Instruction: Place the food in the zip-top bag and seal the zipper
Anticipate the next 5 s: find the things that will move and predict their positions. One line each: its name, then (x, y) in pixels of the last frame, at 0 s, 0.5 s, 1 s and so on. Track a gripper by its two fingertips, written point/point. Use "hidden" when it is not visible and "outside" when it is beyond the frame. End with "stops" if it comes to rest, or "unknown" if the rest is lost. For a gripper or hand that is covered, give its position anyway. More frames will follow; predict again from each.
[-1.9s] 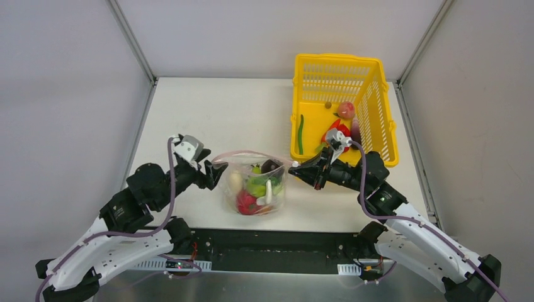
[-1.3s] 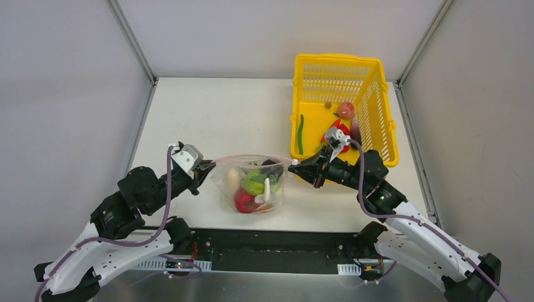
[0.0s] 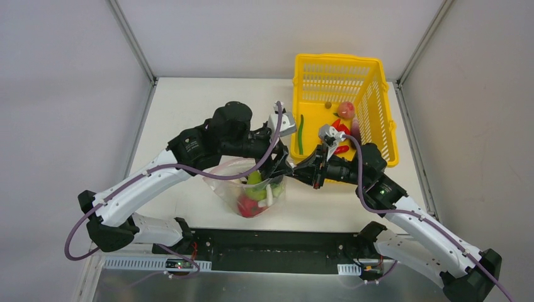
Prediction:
robot's left gripper: (289, 152)/(295, 170) (293, 158)/(296, 167) (295, 166)/(295, 167) (286, 165)/(286, 166) (270, 168)/(270, 168) (271, 169)/(271, 170) (272, 170)/(272, 171) (253, 172)/(253, 173) (232, 171)/(233, 172) (217, 168)/(218, 169) (209, 167)/(210, 168)

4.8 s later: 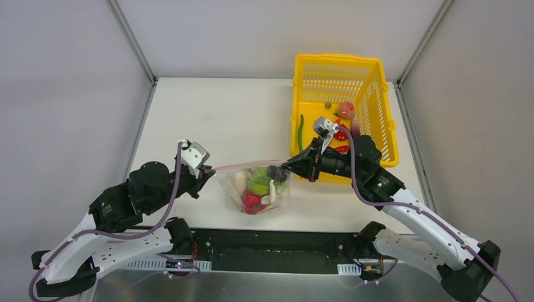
clear zip-top bag of toy food: (254, 185) (253, 180) (253, 180) (245, 148) (239, 186) (239, 198) (241, 198) (247, 188) stops
yellow plastic basket with toy produce: (343, 117) (343, 117) (343, 117) (343, 117) (343, 117) (343, 117) (343, 117) (343, 117) (354, 108) stops
robot's left gripper: (211, 167)/(211, 168) (194, 161)/(208, 171) (187, 156)/(211, 171) (160, 151)/(190, 159) (156, 152)/(186, 157) (166, 152)/(196, 158) (177, 155)/(207, 159) (175, 156)/(205, 159) (185, 154)/(214, 157) (188, 154)/(215, 150) (173, 158)/(199, 149)
robot's right gripper: (282, 164)/(282, 164) (281, 161)/(281, 161) (280, 161)/(280, 161) (255, 123)/(255, 123) (244, 196)/(244, 190) (255, 204)/(256, 188) (242, 232)/(248, 220) (249, 211)/(257, 197) (270, 162)/(286, 155) (288, 142)/(309, 135) (345, 112)/(370, 121)

